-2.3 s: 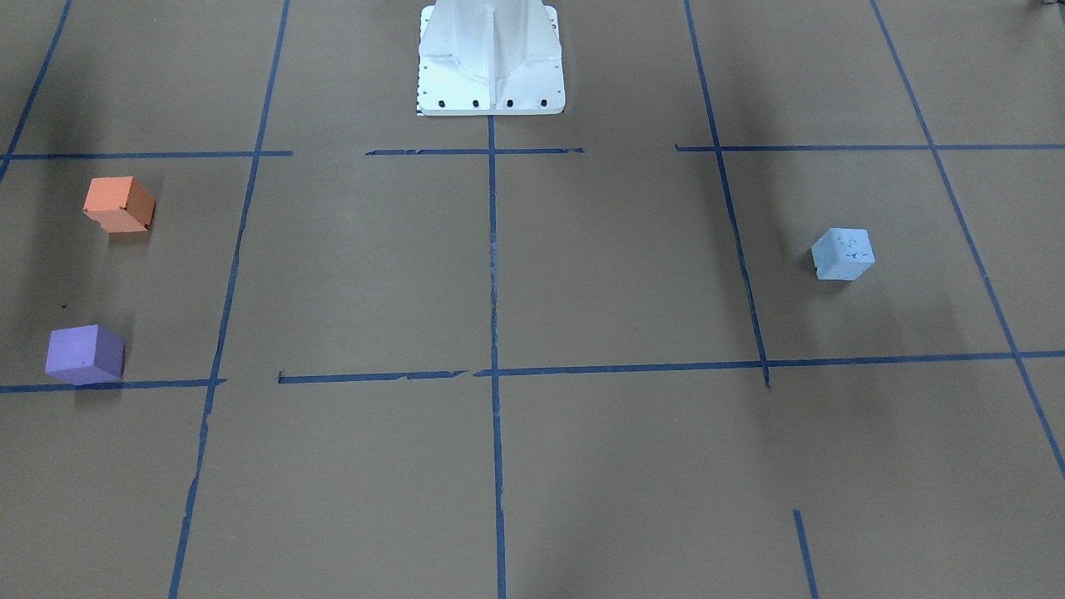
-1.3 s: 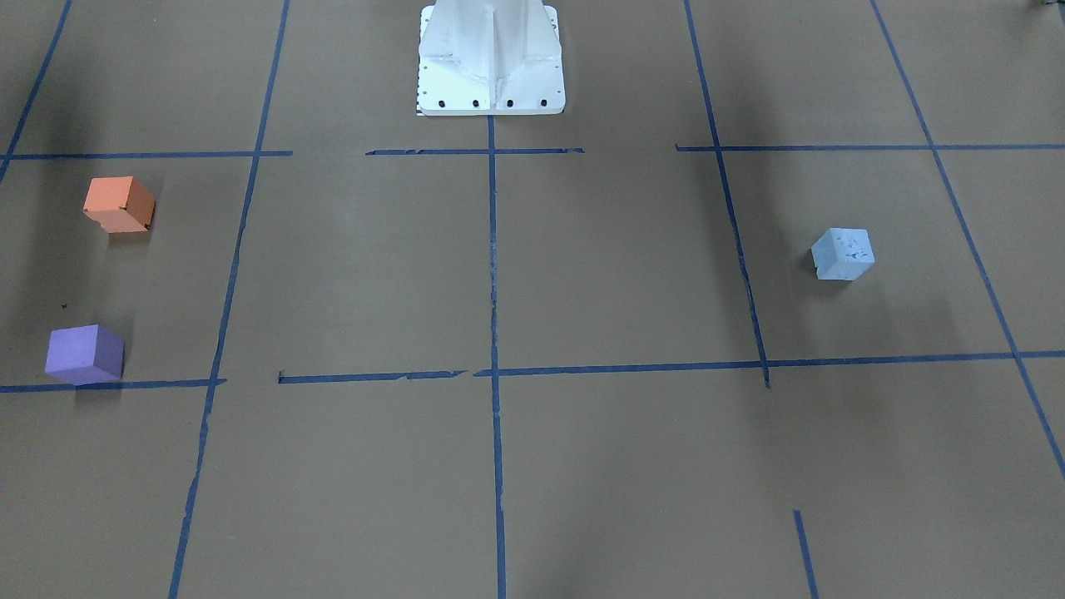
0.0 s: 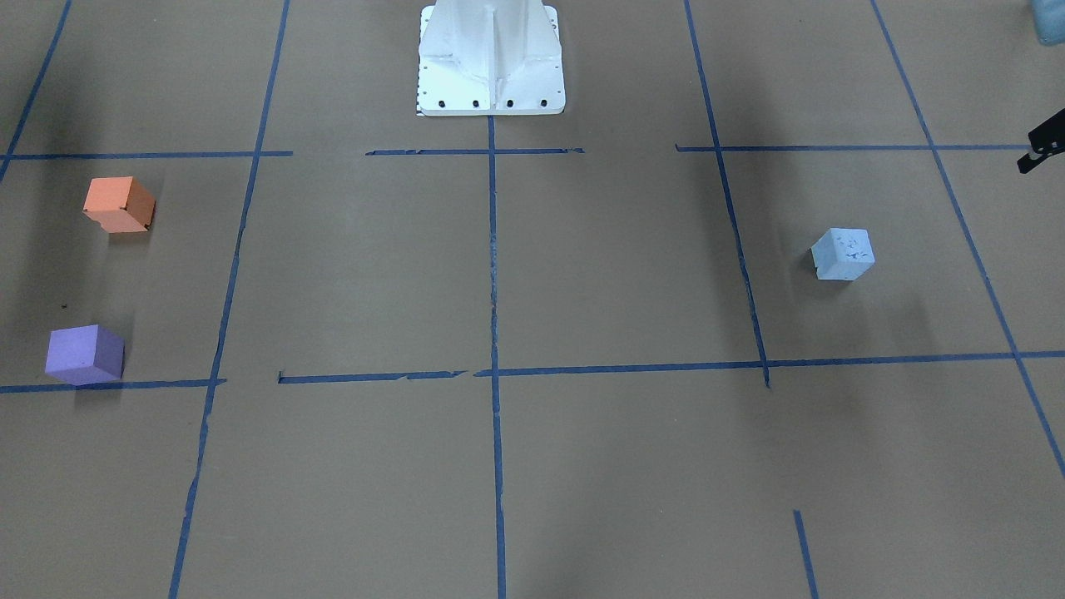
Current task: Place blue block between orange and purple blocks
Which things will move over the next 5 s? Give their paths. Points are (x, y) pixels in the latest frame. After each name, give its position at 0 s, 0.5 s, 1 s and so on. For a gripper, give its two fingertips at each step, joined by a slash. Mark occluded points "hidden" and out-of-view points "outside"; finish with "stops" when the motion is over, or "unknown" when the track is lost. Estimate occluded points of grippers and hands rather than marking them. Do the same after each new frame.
light blue block: (842, 253) (842, 253) (833, 254) (803, 259) (773, 264) (693, 262) (556, 252) (515, 253) (502, 258) (493, 261) (493, 261)
robot's left gripper: outside/(1022, 168) (965, 217)/(911, 215) (890, 240)/(837, 240) (868, 250)/(817, 249) (827, 259)/(791, 256) (692, 259)/(660, 255) (560, 244)/(526, 242) (512, 257)/(478, 256) (517, 254)/(462, 252) (534, 242)/(472, 236) (689, 228)/(625, 221)
robot's right gripper: outside outside outside outside outside outside outside outside outside outside (201, 219)/(129, 235)

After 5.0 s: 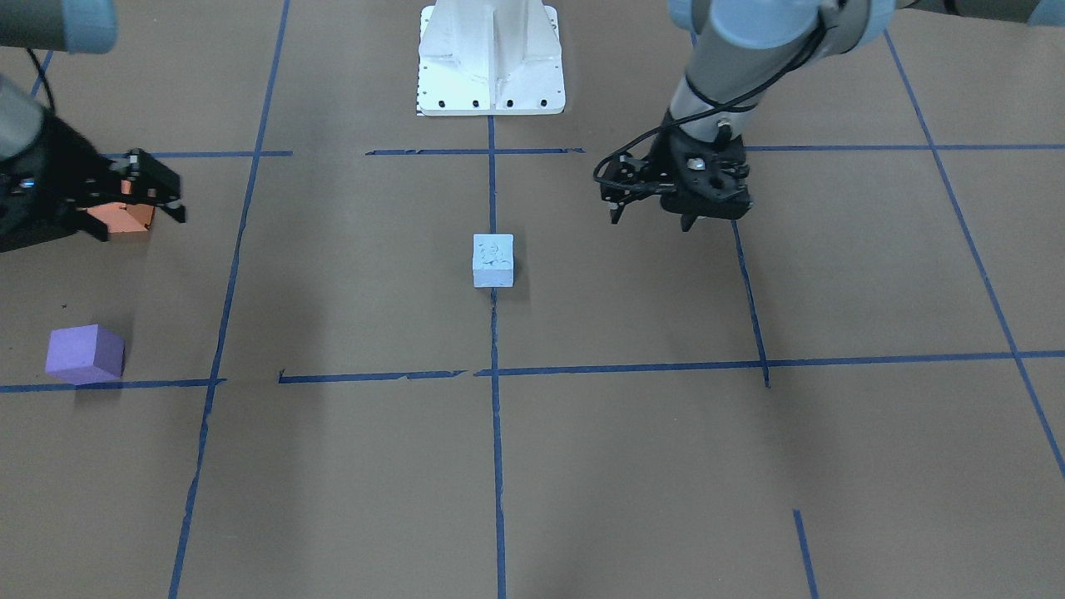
light blue block: (493, 261) (493, 261) (493, 261) hidden hidden hidden (418, 271) (256, 266) (134, 262) (89, 261) (96, 265)
robot's left gripper: (676, 230)/(611, 223) (830, 207)/(764, 197) (892, 173)/(826, 164) (897, 168)/(830, 159) stops
robot's right gripper: (178, 218)/(106, 235) (394, 219)/(326, 224) (504, 252)/(440, 253) (525, 276)/(466, 278) (520, 268)/(463, 269) (512, 267)/(471, 268) (450, 276)/(414, 277) (287, 267)/(248, 269) (132, 258)/(90, 261) (103, 262)/(63, 264) (113, 267)/(73, 269)

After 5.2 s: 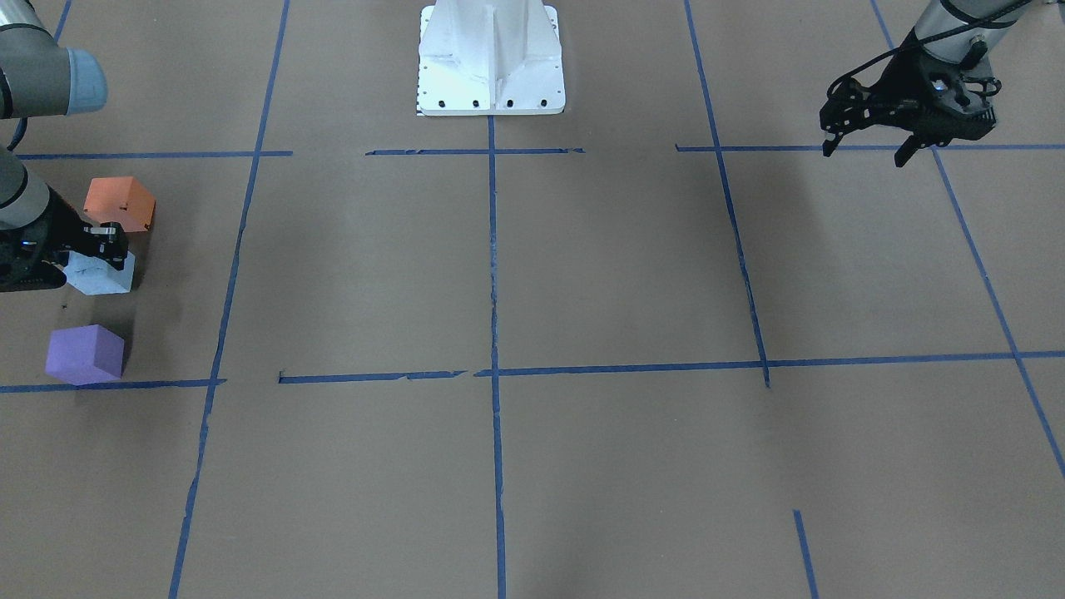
robot's left gripper: (895, 163)/(828, 154) (895, 161)/(828, 152) (895, 161)/(828, 152) (896, 162)/(830, 153) (952, 170)/(882, 160) (1063, 182)/(996, 167) outside outside outside/(1038, 69) outside/(1038, 68) outside/(1043, 83)
robot's right gripper: (119, 268)/(80, 271) (121, 270)/(82, 271) (129, 267)/(71, 270) (103, 264)/(33, 267) outside outside outside outside outside outside outside

